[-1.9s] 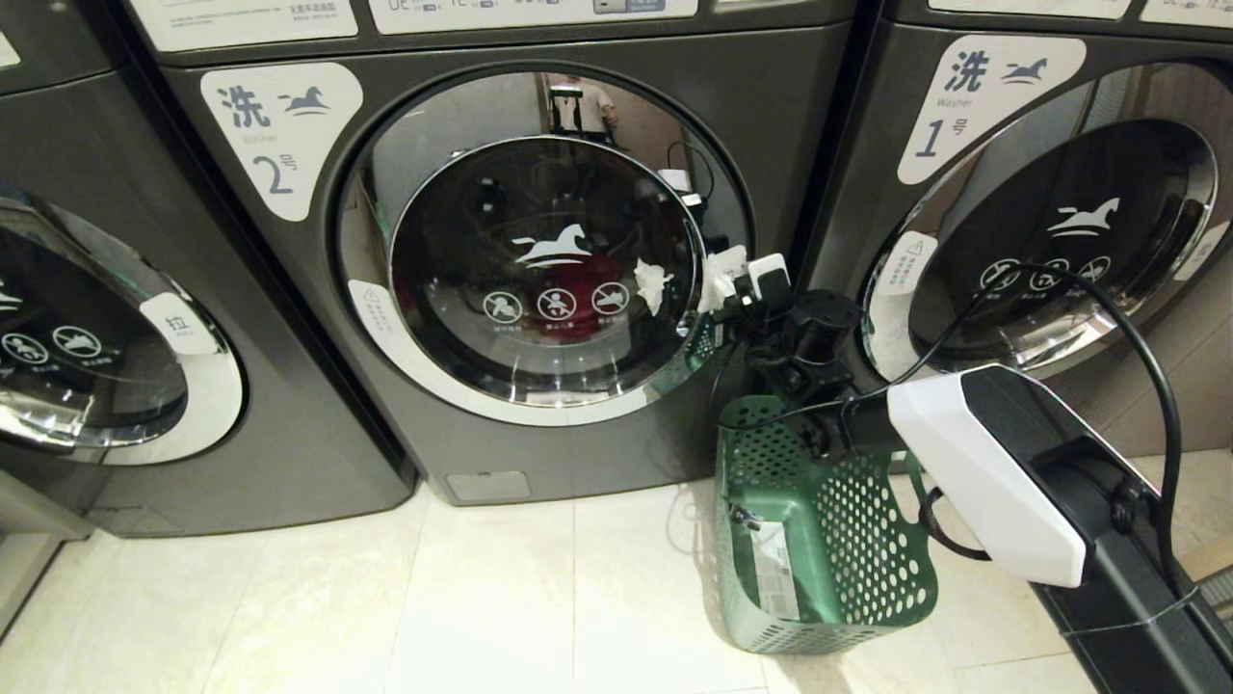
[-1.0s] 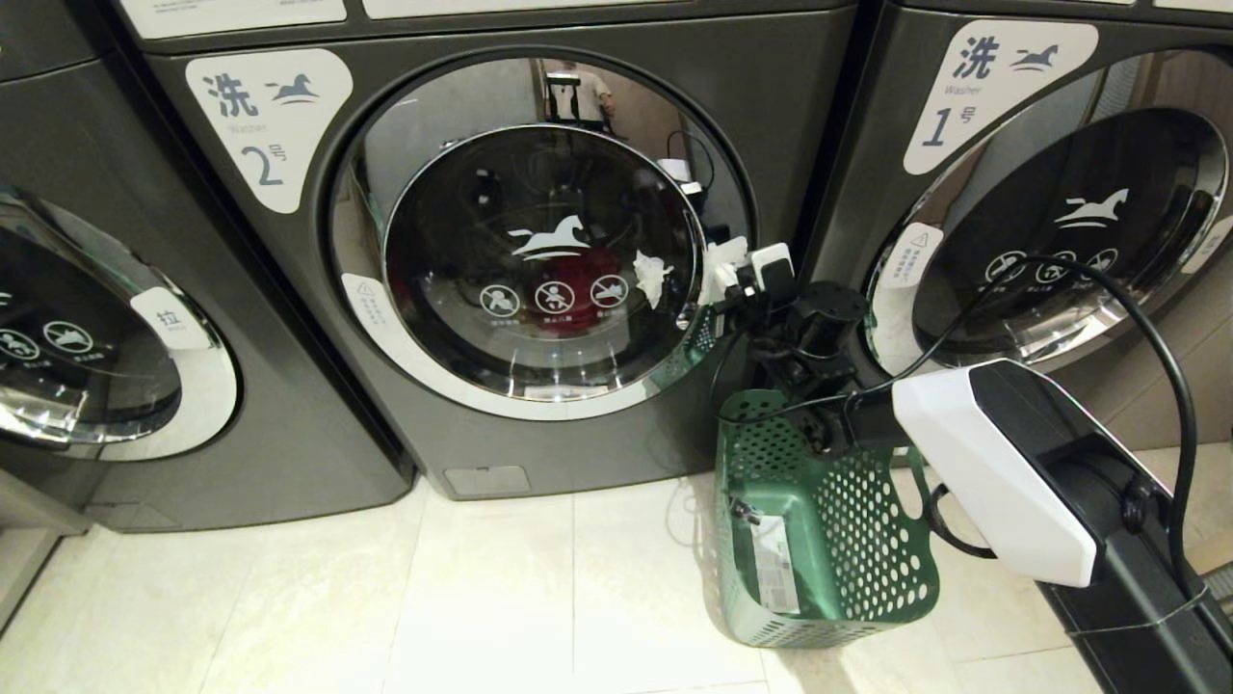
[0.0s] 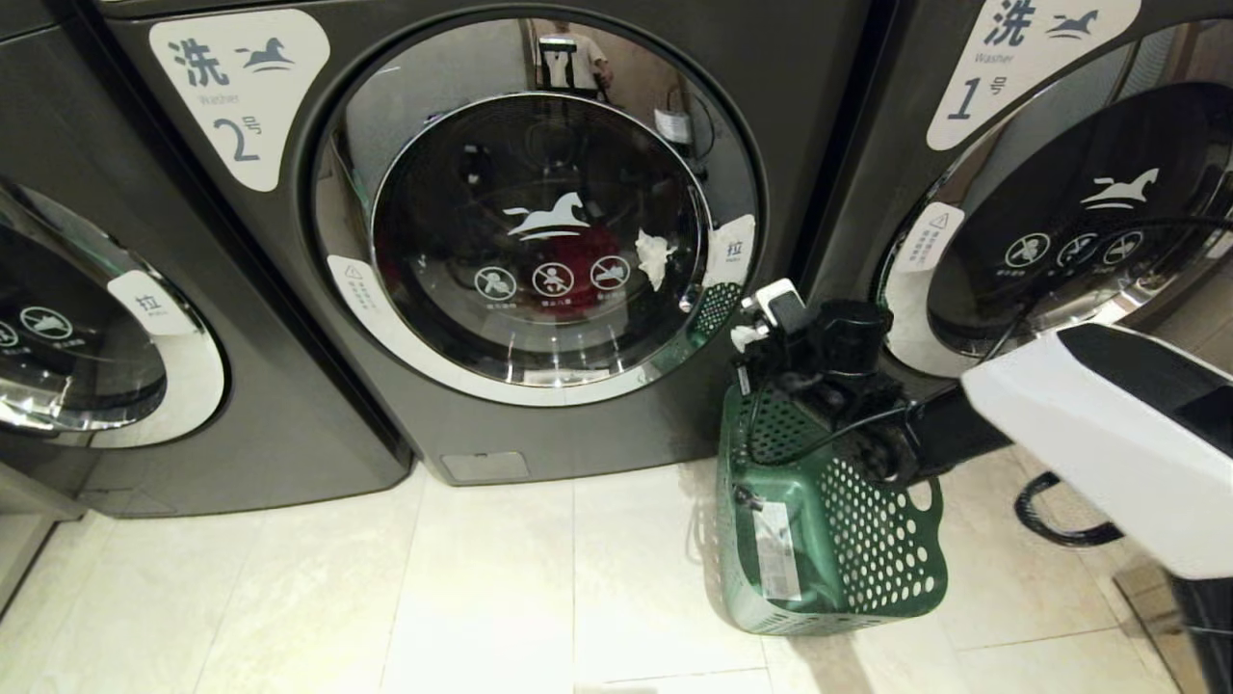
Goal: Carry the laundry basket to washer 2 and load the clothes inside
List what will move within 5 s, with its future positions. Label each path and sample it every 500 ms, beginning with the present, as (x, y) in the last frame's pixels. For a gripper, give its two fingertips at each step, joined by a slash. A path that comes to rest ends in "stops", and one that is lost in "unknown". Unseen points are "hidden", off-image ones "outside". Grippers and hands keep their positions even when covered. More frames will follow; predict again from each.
robot's right gripper: (741, 323)/(743, 322) (856, 436)/(858, 434) (1133, 519)/(1137, 518) outside outside outside outside outside outside outside outside

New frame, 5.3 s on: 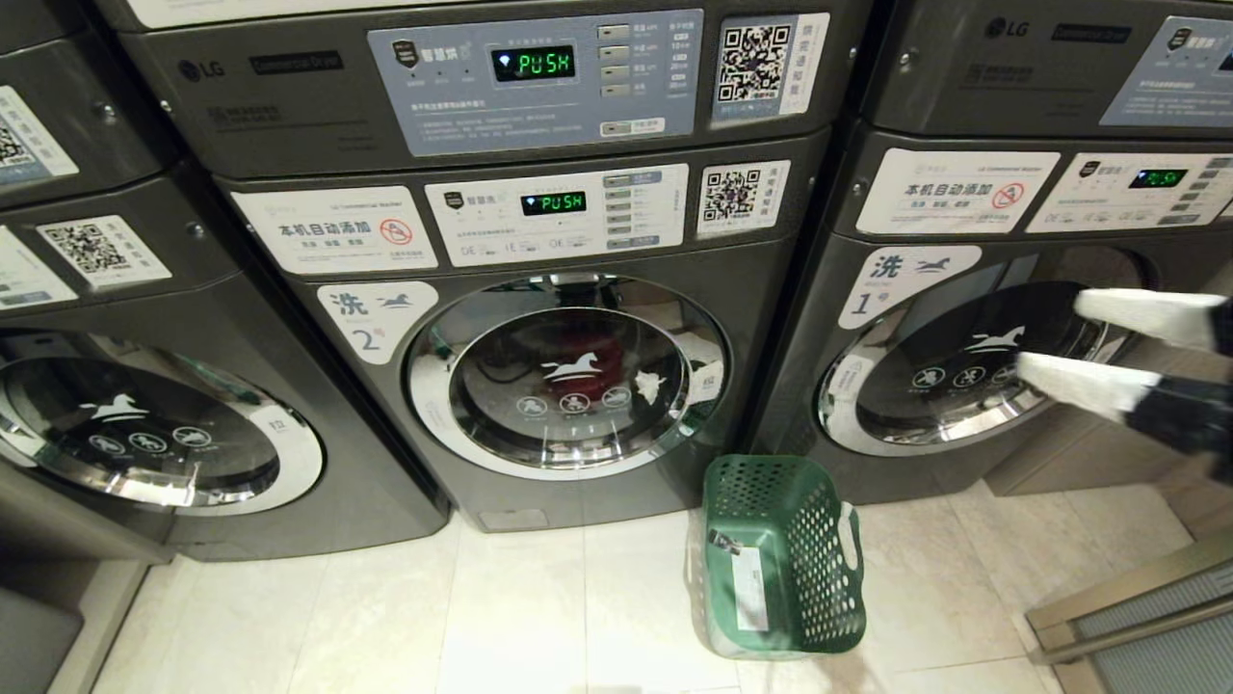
robot's right gripper: (1029, 351)/(1092, 296) (663, 344)/(722, 290) (615, 323)/(696, 281) (602, 252)/(695, 219) (592, 162)/(701, 145) (631, 112)/(686, 108) (642, 152)/(646, 152) (629, 223)/(633, 222) (631, 218)/(635, 218) (627, 223)/(630, 222) (635, 200)/(639, 199)

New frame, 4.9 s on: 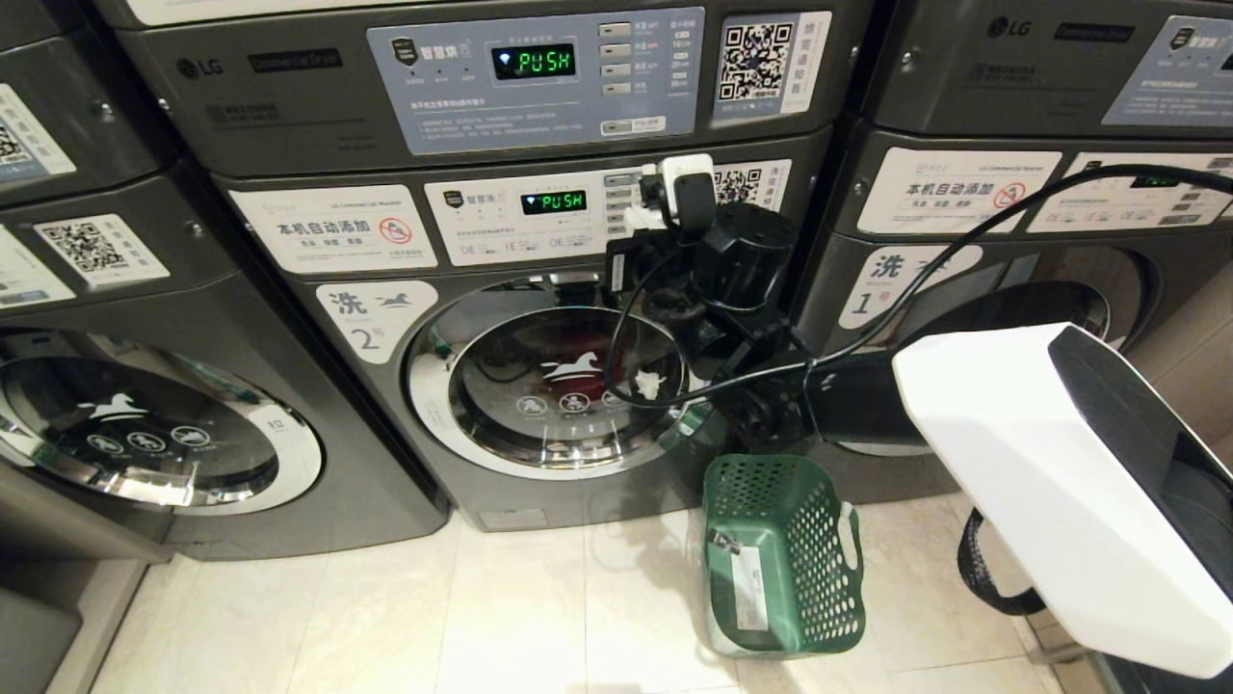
robot's right gripper: (632, 207)/(635, 207) (640, 191)/(643, 191) (642, 188)/(645, 187) (648, 182)/(652, 182) (671, 188)/(674, 188) (739, 250)/(742, 249) (772, 259)/(776, 258) (756, 222)/(759, 222) (720, 223)/(723, 222) (703, 214)/(706, 213) (696, 211)/(698, 211)

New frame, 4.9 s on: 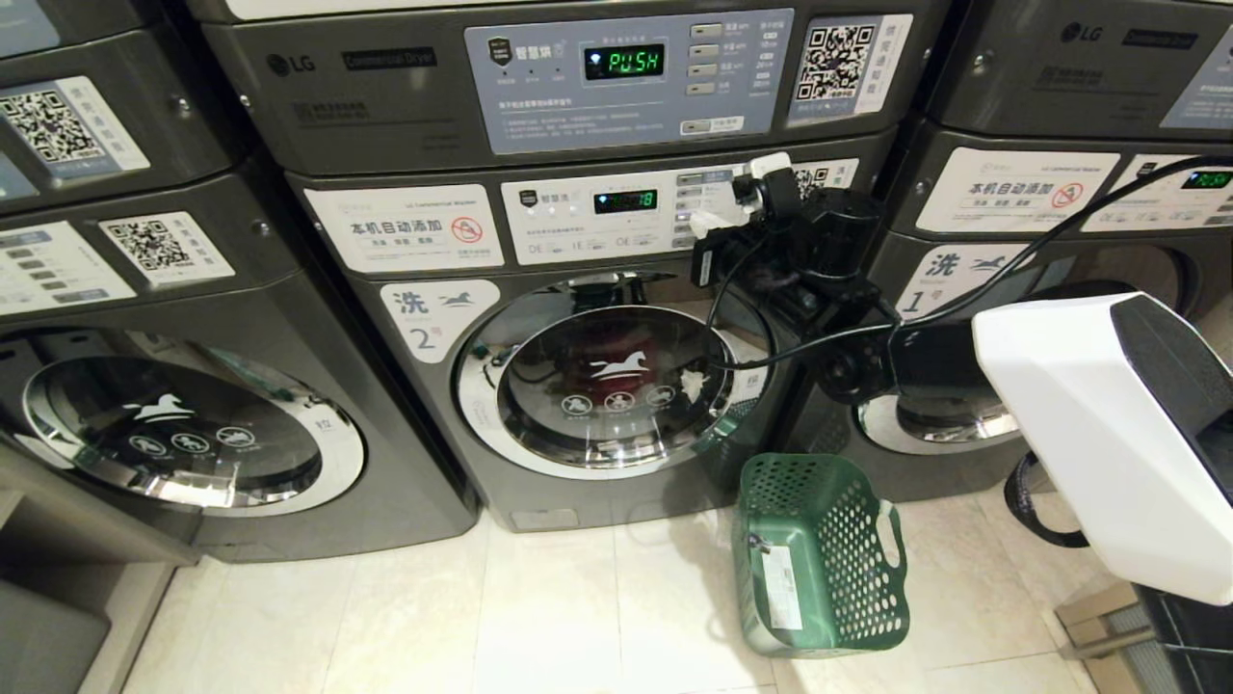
robot's right gripper: (696, 211)/(699, 210) (694, 215)/(697, 214) (692, 235)/(695, 234) (696, 246)/(699, 246) (698, 241)/(701, 240) stops

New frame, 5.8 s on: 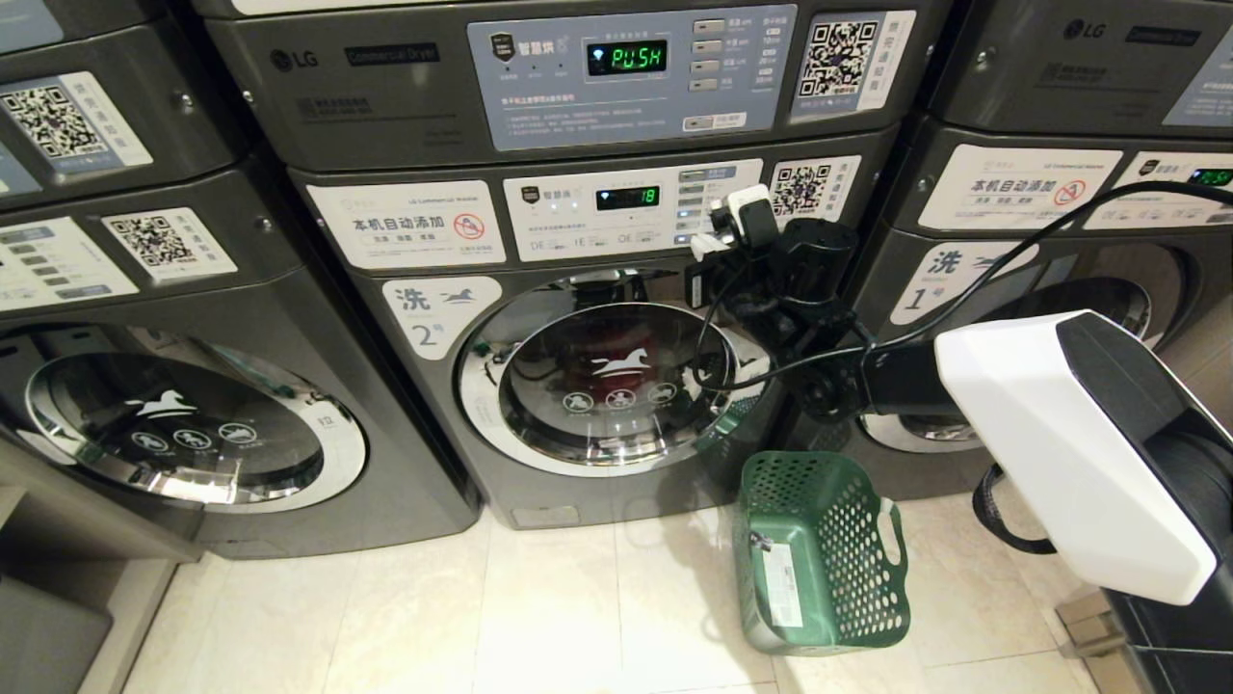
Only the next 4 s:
robot's right gripper: (701, 232)/(704, 231) (705, 255)/(708, 254) (815, 314)/(818, 313) (1002, 474)/(1006, 473) (1180, 666)/(1185, 664) outside stops

